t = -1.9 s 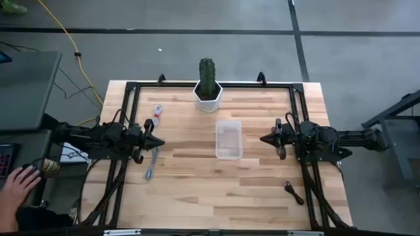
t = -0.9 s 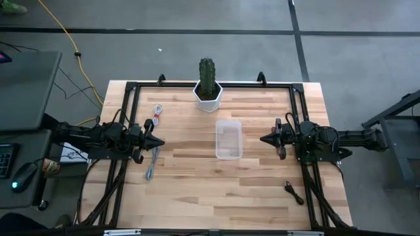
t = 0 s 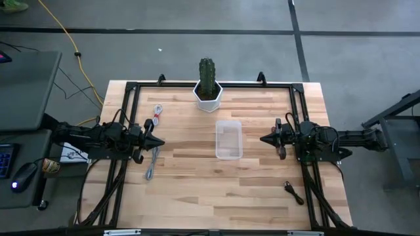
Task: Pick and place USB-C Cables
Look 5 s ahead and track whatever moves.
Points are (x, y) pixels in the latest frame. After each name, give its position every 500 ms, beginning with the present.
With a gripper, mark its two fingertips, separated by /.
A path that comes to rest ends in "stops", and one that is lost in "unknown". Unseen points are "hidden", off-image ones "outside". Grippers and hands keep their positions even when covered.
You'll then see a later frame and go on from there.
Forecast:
robot's left gripper: (164, 144)/(164, 144) (164, 144)/(164, 144) (164, 144)/(164, 144) (164, 144)/(164, 144) (164, 144)/(164, 144) (164, 144)/(164, 144) (164, 144)/(164, 144) (162, 127)/(162, 128) (154, 92)/(161, 97) (152, 108)/(160, 112) (152, 114)/(160, 117)

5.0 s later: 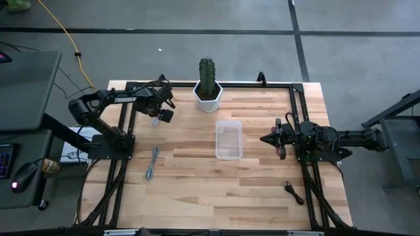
white coiled cable with red tie: (157, 115) (157, 115) (165, 114) (175, 115) (183, 129) (188, 135) (188, 129) (189, 121) (199, 130) (215, 132) (229, 136)
robot's left gripper: (152, 114)/(160, 117) (153, 114)/(160, 117) (157, 118)/(157, 118) (181, 116)/(181, 116) (198, 142)/(198, 142) (191, 136)/(191, 136) (192, 131)/(192, 132) (193, 124)/(193, 125) (202, 134)/(202, 135) (208, 134)/(208, 135) (228, 135)/(228, 135)
robot's right gripper: (260, 139)/(260, 139) (260, 139)/(260, 139) (260, 139)/(260, 139) (260, 139)/(260, 139) (260, 139)/(260, 139) (260, 139)/(260, 139) (260, 138)/(260, 138) (268, 121)/(268, 121) (236, 126)/(237, 119) (232, 135)/(231, 125) (248, 131)/(246, 120)

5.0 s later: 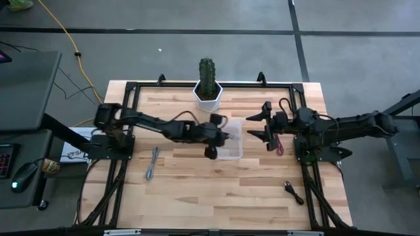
white coiled cable with red tie: (229, 136) (230, 140) (230, 143) stops
robot's left gripper: (228, 135)/(228, 135) (227, 138)/(226, 138) (230, 140)/(229, 140) (227, 141)/(227, 141) (227, 141)/(226, 141) (228, 140)/(226, 142) (231, 135)/(226, 139) (231, 127)/(226, 132) (225, 122)/(222, 132) (197, 120)/(195, 131) (191, 121)/(189, 131)

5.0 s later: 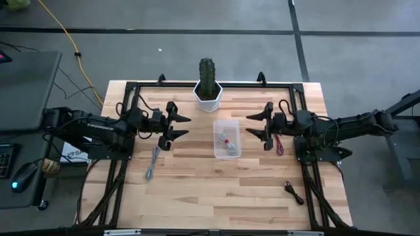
red coiled cable: (278, 142) (278, 142) (278, 142) (278, 142) (278, 142) (278, 142) (276, 140) (261, 131) (246, 131) (242, 132) (242, 132)
robot's right gripper: (246, 128)/(246, 117) (246, 120)/(248, 111) (247, 116)/(252, 109) (274, 130)/(282, 127) (272, 140)/(280, 137) (274, 141)/(281, 139) (276, 138)/(277, 137) (262, 129)/(262, 128) (243, 130)/(243, 130) stops

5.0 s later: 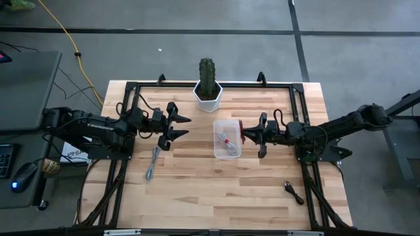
red coiled cable: (242, 132) (242, 132) (242, 132) (240, 132) (231, 131) (227, 133) (228, 135) stops
robot's right gripper: (241, 131)/(241, 131) (241, 131)/(241, 131) (241, 132)/(241, 132) (240, 132)/(240, 132) (224, 130)/(224, 130) (226, 135)/(226, 135) (226, 137)/(227, 135) (225, 135)/(228, 131) (243, 130)/(248, 124) (247, 136)/(249, 129) (250, 136)/(251, 129)

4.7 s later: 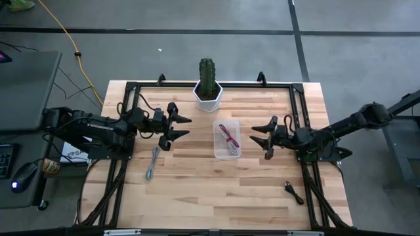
gray coiled cable: (152, 163) (152, 163) (152, 163) (152, 163) (152, 163) (152, 163) (152, 164) (156, 162) (177, 154) (198, 146) (203, 136)
robot's left gripper: (191, 122)/(190, 131) (191, 122)/(190, 131) (191, 122)/(190, 131) (191, 122)/(190, 131) (197, 128)/(198, 137) (162, 151)/(165, 159) (150, 157)/(155, 163) (150, 158)/(155, 163) (158, 161)/(158, 161) (198, 141)/(198, 141) (203, 133)/(203, 133)

